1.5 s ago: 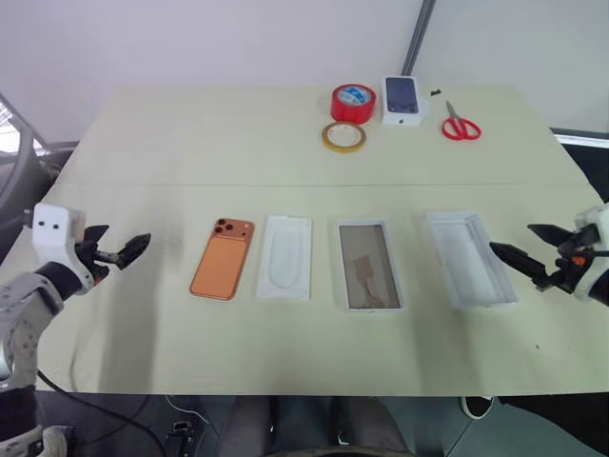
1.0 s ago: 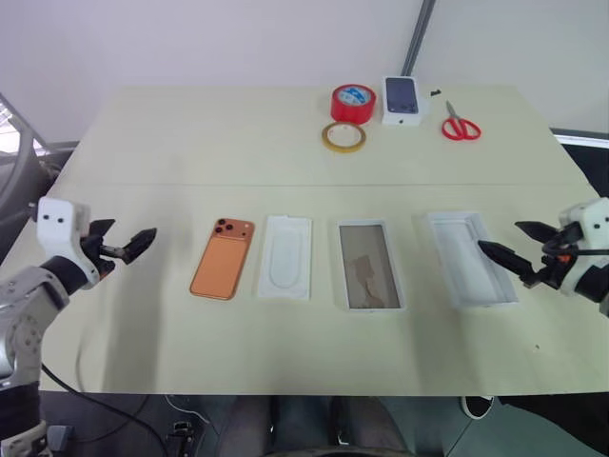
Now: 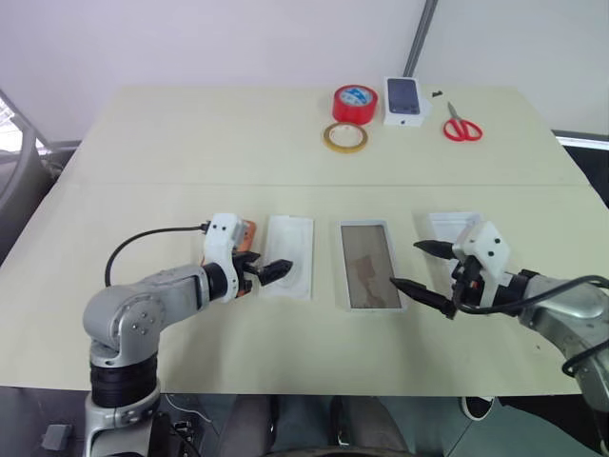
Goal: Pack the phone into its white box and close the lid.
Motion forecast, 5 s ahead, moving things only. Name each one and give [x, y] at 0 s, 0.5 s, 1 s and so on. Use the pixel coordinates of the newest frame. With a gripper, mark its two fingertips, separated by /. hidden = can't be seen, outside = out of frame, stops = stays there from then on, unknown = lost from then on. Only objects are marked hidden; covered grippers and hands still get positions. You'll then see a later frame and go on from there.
white insert tray: [285, 257] [288, 248] [291, 238] [280, 225] [268, 211] [304, 226] [322, 239] stops
white box base with brown interior: [370, 266] [370, 266] [370, 266] [352, 254] [323, 237] stops
left gripper: [293, 263]/[262, 255] [285, 250]/[268, 253] [278, 238]/[275, 251] [266, 225]/[262, 240] [254, 213]/[250, 228] [290, 226]/[288, 240] [311, 229]/[299, 246] [294, 205]/[267, 209] [271, 232]/[245, 220] [257, 263]/[235, 241] [251, 264]/[228, 242]
right gripper: [389, 279]/[413, 245] [383, 309]/[398, 269] [378, 339]/[383, 294] [354, 309]/[356, 288] [321, 281]/[323, 272] [354, 281]/[361, 251] [358, 277]/[367, 248] [362, 233]/[364, 229] [334, 225]/[335, 221] [313, 222]/[314, 219] [311, 240]/[312, 237]

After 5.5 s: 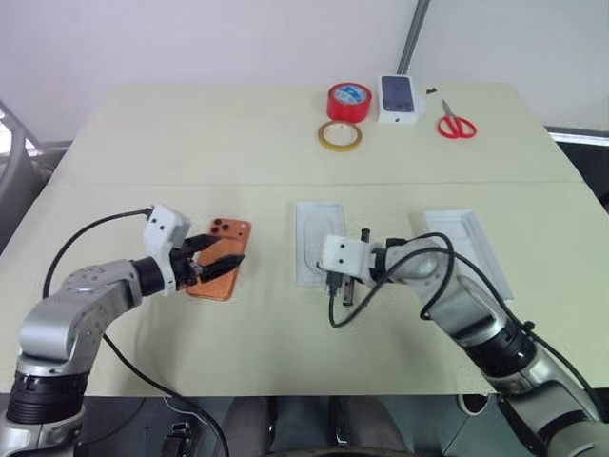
orange phone: [223, 258] [223, 258] [230, 261] [238, 259] [237, 260] [243, 256] [266, 252] [296, 247] [325, 242] stops
left gripper: [245, 256]/[221, 237] [234, 252]/[205, 251] [239, 261]/[204, 267] [254, 256]/[219, 265] [249, 252]/[220, 263] [241, 251]/[231, 258] [268, 243]/[254, 251] [303, 232]/[283, 243] [339, 222]/[312, 235] [311, 227]/[294, 235] [276, 235]/[274, 237]
right gripper: [317, 267]/[318, 263] [277, 260]/[278, 256] [253, 257]/[254, 253] [259, 260]/[260, 256] [259, 261]/[260, 257] [265, 252]/[266, 248] [299, 246]/[300, 242] [339, 247]/[340, 244] [379, 248]/[380, 246] [379, 245]/[380, 243] [378, 243]/[380, 240]

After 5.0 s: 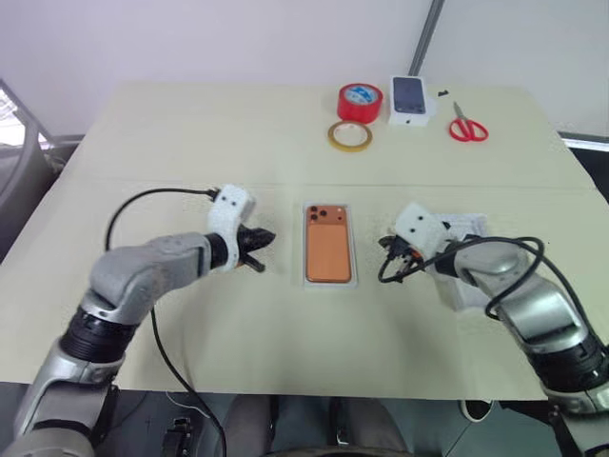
orange phone: [327, 243] [334, 245] [377, 267] [402, 283] [402, 283] [402, 283] [402, 283] [402, 283] [402, 283] [402, 283] hidden
white box base with brown interior: [328, 245] [335, 247] [377, 268] [403, 284] [403, 284] [403, 284] [403, 284] [403, 284] [403, 284] [403, 284] hidden
white box lid with orange phone picture: [471, 259] [471, 259] [471, 259] [471, 259] [471, 259] [471, 259] [461, 227] [379, 227] [358, 265] [387, 272] [396, 276]
left gripper: [276, 235]/[274, 237] [305, 243]/[303, 245] [349, 266]/[347, 268] [362, 275]/[360, 277] [326, 259]/[324, 260] [320, 277]/[318, 279] [312, 277]/[310, 279] [297, 251]/[295, 252] [324, 249]/[322, 251] [369, 268]/[367, 270] [370, 274]/[369, 276]
right gripper: [378, 243]/[380, 240] [363, 252]/[364, 249] [400, 274]/[401, 271] [430, 284]/[435, 277] [444, 268]/[465, 249] [438, 266]/[458, 264] [434, 229]/[443, 233] [369, 225]/[375, 231] [358, 248]/[367, 255] [412, 230]/[422, 238] [424, 249]/[430, 252]

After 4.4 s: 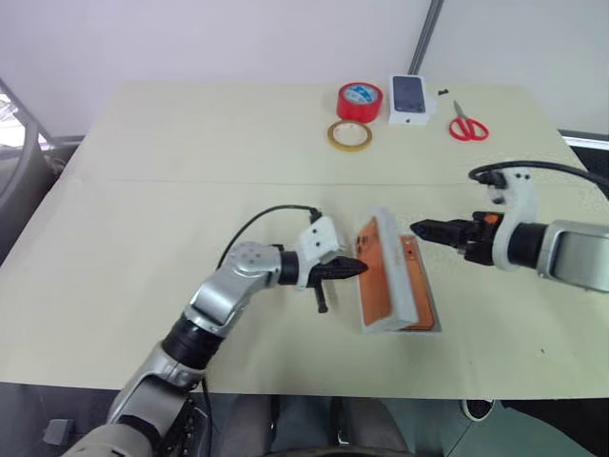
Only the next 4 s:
white box lid with orange phone picture: [385, 271] [394, 275] [403, 279] [413, 281] stops
left gripper: [368, 267]/[366, 268] [370, 273]/[368, 275] [372, 279]/[370, 281] [378, 282]/[376, 284] [381, 276]/[379, 278] [374, 261]/[372, 263] [387, 262]/[386, 264] [297, 230]/[296, 232] [242, 216]/[241, 218]
right gripper: [410, 227]/[421, 235] [422, 245]/[429, 249] [434, 264]/[437, 263] [440, 278]/[441, 274] [441, 278]/[442, 274] [456, 268]/[458, 266] [430, 309]/[432, 306] [443, 257]/[445, 254] [446, 225]/[448, 222]

